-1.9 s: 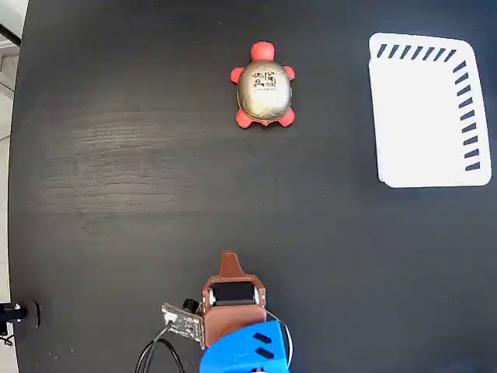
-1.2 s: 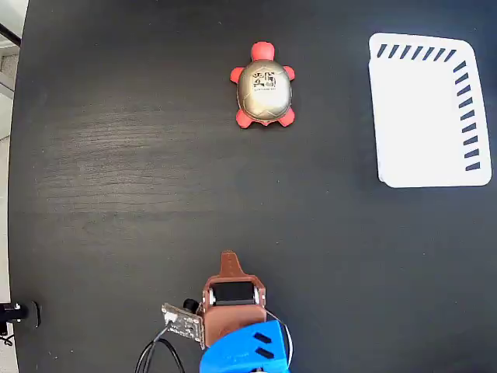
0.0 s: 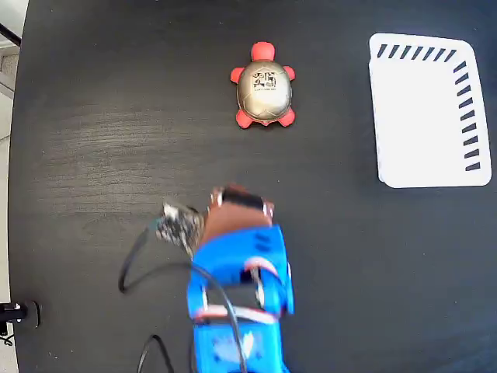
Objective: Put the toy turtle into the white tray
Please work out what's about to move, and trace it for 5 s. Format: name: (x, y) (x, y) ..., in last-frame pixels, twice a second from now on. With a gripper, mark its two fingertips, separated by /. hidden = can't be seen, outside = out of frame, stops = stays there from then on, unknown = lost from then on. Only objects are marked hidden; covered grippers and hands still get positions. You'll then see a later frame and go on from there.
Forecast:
toy turtle with gold shell and red limbs: (264, 88) (264, 88) (264, 88) (264, 88) (264, 88) (264, 88) (265, 88) (266, 85) (266, 86) (263, 89) (311, 77)
brown gripper on blue arm: (232, 204)/(236, 198) (234, 157)/(242, 150) (230, 129)/(257, 111) (235, 112)/(283, 96) (228, 102)/(294, 89) (229, 97)/(296, 90) (234, 94)/(300, 91) (239, 92)/(296, 89) (240, 93)/(292, 88) (239, 97)/(291, 89) (282, 88)/(342, 80)

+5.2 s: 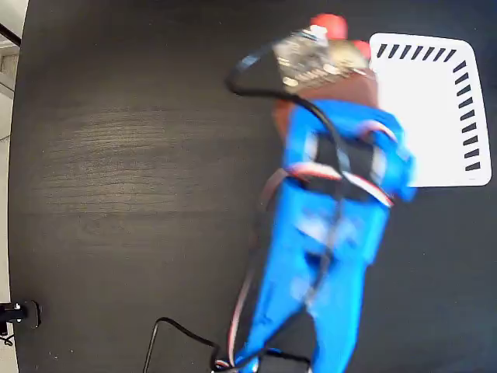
toy turtle with gold shell and red limbs: (332, 72) (441, 92) (438, 97) (428, 102) (422, 107) (428, 115) (434, 122) stops
brown gripper on blue arm: (301, 84)/(363, 75) (408, 97)/(471, 99) (408, 103)/(468, 103) (401, 109)/(456, 106) (395, 114)/(449, 108) (394, 115)/(454, 109) (384, 114)/(444, 107) (309, 99)/(335, 91) (235, 109)/(238, 103) (222, 202)/(225, 198) (227, 245)/(229, 242)

